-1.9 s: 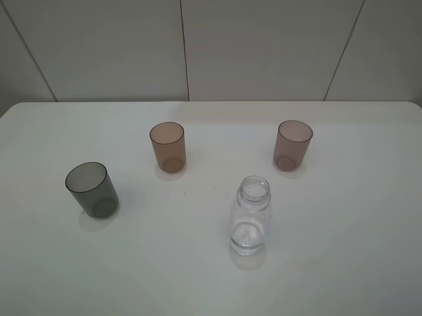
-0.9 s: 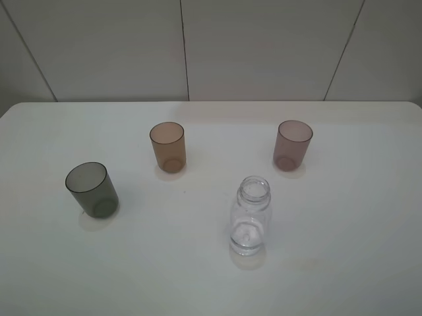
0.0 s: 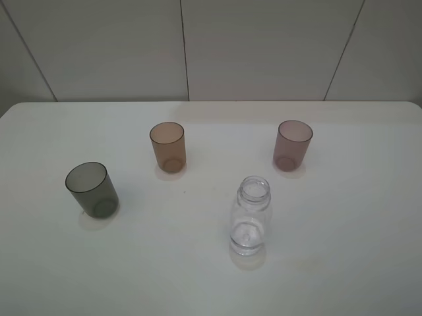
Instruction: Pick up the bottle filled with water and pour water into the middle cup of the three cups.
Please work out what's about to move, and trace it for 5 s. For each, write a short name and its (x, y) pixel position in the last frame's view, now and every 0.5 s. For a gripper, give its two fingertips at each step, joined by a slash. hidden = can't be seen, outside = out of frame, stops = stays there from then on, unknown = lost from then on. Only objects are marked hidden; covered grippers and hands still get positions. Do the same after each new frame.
black two-finger gripper: outside (370, 138)/(418, 106) (291, 228)/(334, 177) (277, 227)/(321, 181) (262, 228)/(307, 186) (242, 241)/(285, 202) (241, 265)/(281, 228) (239, 262)/(279, 225) (232, 253)/(273, 217) (225, 240)/(266, 207) (218, 229)/(261, 199)

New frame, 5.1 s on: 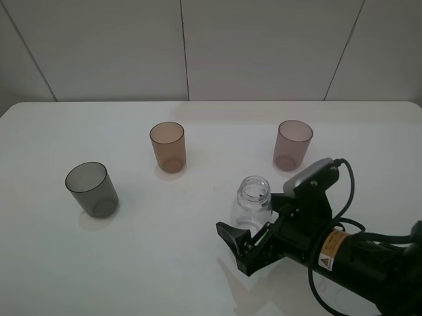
clear plastic bottle: (251, 217) (251, 214) (253, 197) (240, 165) (221, 136) (212, 114) (205, 97) (204, 96) (203, 97) (200, 95) (197, 92)
black two-finger gripper: (216, 226)/(260, 197) (223, 222)/(256, 205) (223, 204)/(255, 189) (209, 173)/(242, 154) (195, 148)/(224, 124) (193, 126)/(215, 100) (191, 109)/(207, 82) (189, 107)/(202, 79) (188, 109)/(198, 80) (188, 111)/(192, 78) (188, 109)/(189, 76)

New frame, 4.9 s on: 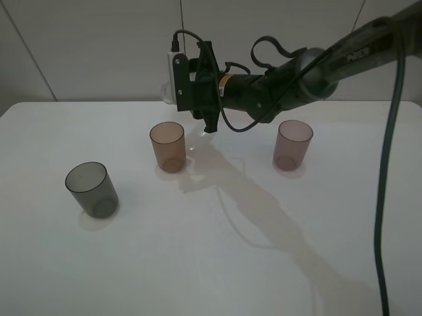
clear plastic bottle: (199, 92) (190, 92) (188, 90) (189, 88) (189, 86) (189, 83) (188, 81) (187, 78) (186, 75) (185, 73) (181, 70)
black two-finger gripper: (189, 109)/(191, 76) (184, 111)/(181, 77) (185, 109)/(177, 75) (187, 108)/(177, 74) (188, 105)/(176, 71) (189, 102)/(175, 68) (190, 99)/(174, 65) (189, 96)/(171, 63) (188, 92)/(168, 60) (187, 89)/(166, 57) (187, 86)/(163, 55)

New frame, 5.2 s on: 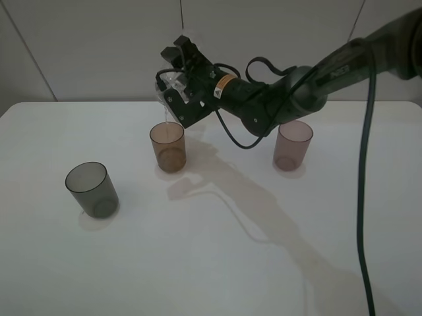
clear plastic bottle: (180, 70) (179, 69) (179, 72) (183, 77) (189, 83) (197, 70) (206, 74) (217, 116) (220, 148) (222, 159) (225, 162)
black two-finger gripper: (187, 84)/(162, 54) (187, 83)/(161, 54) (188, 84)/(160, 58) (189, 91)/(166, 62) (189, 101)/(175, 65) (185, 91)/(192, 53) (184, 84)/(215, 63) (194, 122)/(225, 104) (197, 155)/(225, 136) (198, 166)/(226, 147) (191, 140)/(229, 112)

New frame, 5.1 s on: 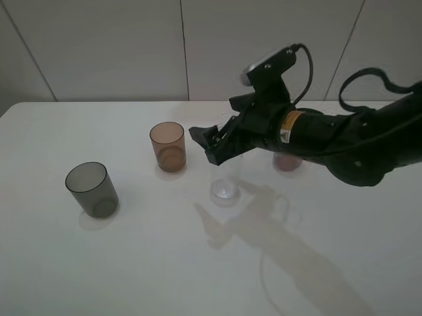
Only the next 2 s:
black two-finger gripper: (189, 132)/(229, 101) (260, 104)/(297, 87) outside outside outside

